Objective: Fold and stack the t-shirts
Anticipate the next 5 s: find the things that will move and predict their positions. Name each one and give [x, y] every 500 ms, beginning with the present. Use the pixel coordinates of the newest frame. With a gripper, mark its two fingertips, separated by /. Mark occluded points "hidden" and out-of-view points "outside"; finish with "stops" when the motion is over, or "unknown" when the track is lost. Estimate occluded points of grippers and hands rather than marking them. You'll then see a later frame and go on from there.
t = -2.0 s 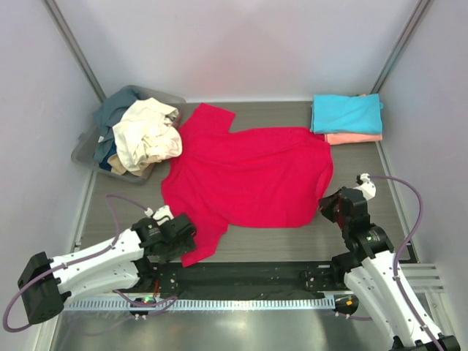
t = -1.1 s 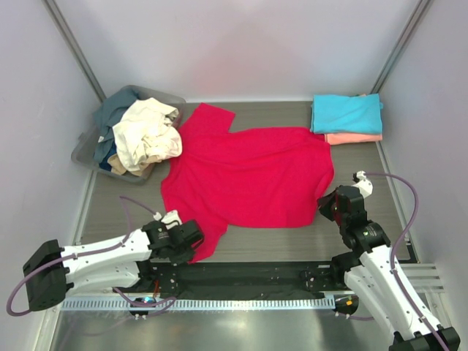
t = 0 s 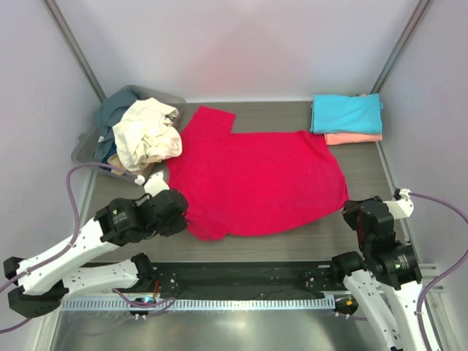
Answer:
red t-shirt: [247, 178] [247, 172] [247, 168] [247, 167] [247, 167] [247, 167] [247, 167] [247, 167] [247, 167] [247, 167] [247, 176]
robot's left gripper: [187, 221]/[187, 221] [187, 180]/[188, 180] [190, 157]/[190, 157] [181, 147]/[191, 146] [160, 181]/[177, 172] [163, 206]/[179, 193] [164, 204]/[179, 190] [164, 207]/[177, 194] [166, 204]/[174, 196] [167, 196]/[167, 196] [159, 205]/[160, 205]
robot's right gripper: [347, 202]/[347, 202] [339, 190]/[339, 190] [342, 182]/[342, 182] [331, 167]/[341, 177] [333, 167]/[349, 184] [327, 190]/[341, 206] [331, 194]/[340, 205] [330, 194]/[342, 209] [333, 203]/[337, 208] [337, 201]/[337, 201] [345, 198]/[345, 198]

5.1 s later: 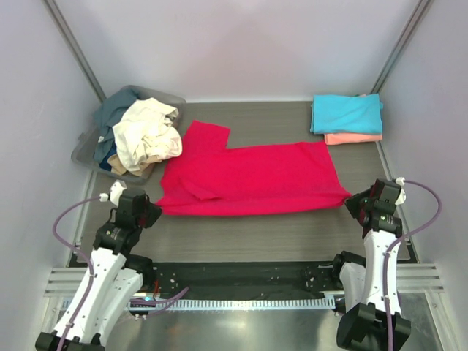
red t-shirt: [246, 178] [247, 190] [246, 196] stops
robot's left gripper: [159, 208]/[159, 207] [159, 222]/[159, 221] [146, 206]/[157, 195] [180, 121]/[193, 118] [187, 132]/[200, 130] [184, 131]/[196, 129] [187, 131]/[194, 130] [193, 132]/[197, 131] [198, 133]/[198, 133] stops
robot's right gripper: [345, 200]/[345, 200] [344, 213]/[345, 216] [341, 182]/[353, 206] [306, 177]/[322, 193] [302, 175]/[319, 189] [301, 178]/[318, 191] [302, 178]/[319, 191] [307, 157]/[324, 171] [315, 154]/[332, 165] [322, 150]/[333, 155] [322, 151]/[325, 152]

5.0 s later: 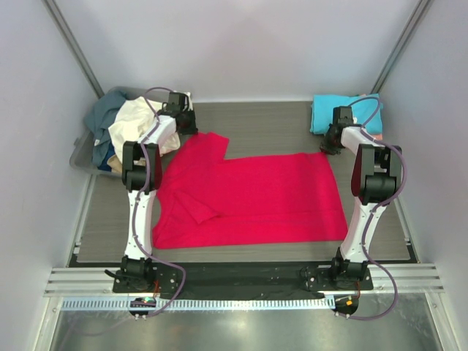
red t-shirt: [246, 196] [246, 197] [246, 196] [248, 201] [249, 209] [250, 212] [250, 212] [250, 212] [250, 212] [254, 209] [266, 199]
robot's left gripper: [198, 133]/[198, 133] [196, 139]/[196, 139] [190, 139]/[190, 139] [179, 156]/[179, 156] [169, 178]/[169, 178] [165, 190]/[165, 190] [154, 205]/[170, 201] [158, 208]/[175, 201] [174, 217]/[187, 210] [205, 171]/[216, 165] [241, 143]/[257, 139]
robot's right gripper: [322, 151]/[324, 152] [325, 151]/[325, 151] [326, 150]/[326, 150] [340, 162]/[340, 162] [338, 170]/[338, 170] [342, 179]/[342, 179] [335, 181]/[349, 195] [319, 167]/[334, 180] [298, 181]/[313, 193] [281, 215]/[294, 227] [262, 220]/[282, 225]

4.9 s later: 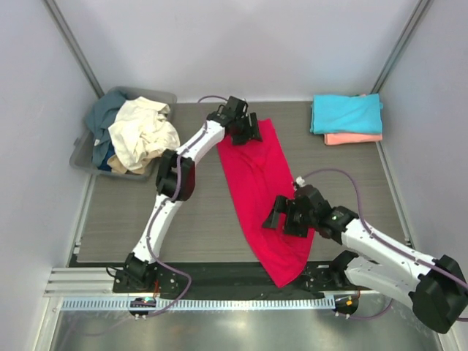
red t-shirt: [266, 199] [266, 200] [266, 199] [268, 192] [275, 169] [274, 168] [274, 168] [274, 168] [274, 168] [267, 169] [250, 173]
robot's left gripper: [247, 143]/[261, 139] [161, 121]/[185, 116] [152, 192]/[174, 190] [144, 197]/[167, 194] [142, 195]/[165, 191] [179, 195]/[197, 190] [231, 214]/[247, 211] [253, 234]/[266, 232] [261, 235]/[268, 234] [238, 230]/[238, 230] [200, 237]/[218, 231]
robot's right gripper: [263, 226]/[283, 232] [245, 178]/[268, 177] [241, 161]/[262, 158] [237, 151]/[258, 149] [249, 117]/[268, 123] [250, 100]/[271, 106] [300, 121]/[326, 128] [305, 138]/[332, 144] [305, 142]/[331, 148] [298, 155]/[323, 161] [268, 222]/[291, 225]

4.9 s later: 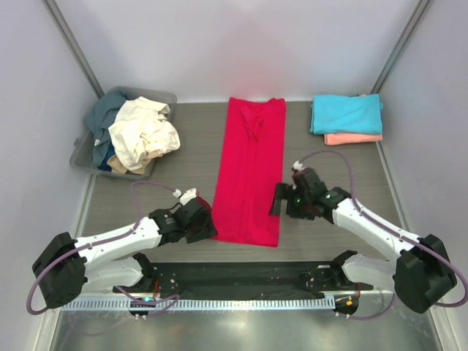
red t-shirt: [250, 173] [250, 173] [250, 173] [250, 173] [252, 176] [253, 173] [253, 161] [254, 156] [254, 154] stops
robot's left gripper: [203, 236]/[217, 232] [199, 234]/[217, 228] [203, 236]/[217, 231] [216, 235]/[216, 235] [220, 244]/[220, 244] [227, 227]/[227, 227] [221, 208]/[222, 207] [224, 185]/[224, 185] [226, 169]/[227, 169] [228, 165]/[229, 164] [227, 159]/[227, 159]
robot's right gripper: [271, 212]/[294, 215] [271, 238]/[291, 243] [272, 240]/[277, 241] [272, 241]/[272, 241] [284, 247]/[284, 247] [284, 232]/[284, 232] [286, 209]/[286, 209] [291, 187]/[291, 187] [287, 171]/[287, 171] [284, 163]/[284, 163] [279, 160]/[279, 160]

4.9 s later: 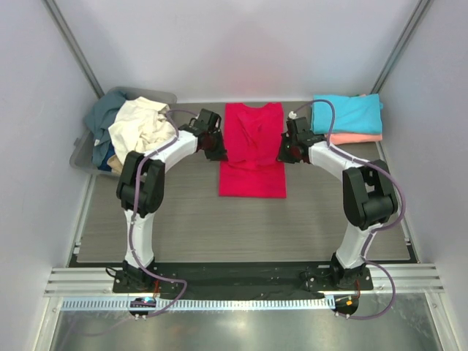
red t-shirt: [253, 151] [253, 149] [253, 149] [253, 149] [253, 149] [253, 151] [252, 162] [253, 182] [254, 183] [254, 181] [252, 179]
robot's left gripper: [227, 159]/[227, 159] [229, 140]/[235, 138] [210, 152]/[219, 147] [207, 188]/[217, 183] [216, 195]/[225, 191] [224, 192]/[224, 192] [221, 205]/[221, 205] [224, 227]/[224, 226] [219, 207]/[219, 207] [215, 177]/[215, 177] [213, 161]/[213, 161]
robot's right gripper: [279, 159]/[279, 159] [278, 147]/[285, 149] [286, 142]/[301, 149] [281, 194]/[295, 201] [279, 191]/[283, 194] [281, 193]/[281, 193] [289, 197]/[289, 197] [301, 214]/[301, 214] [303, 199]/[303, 199] [295, 169]/[295, 169] [287, 153]/[287, 153]

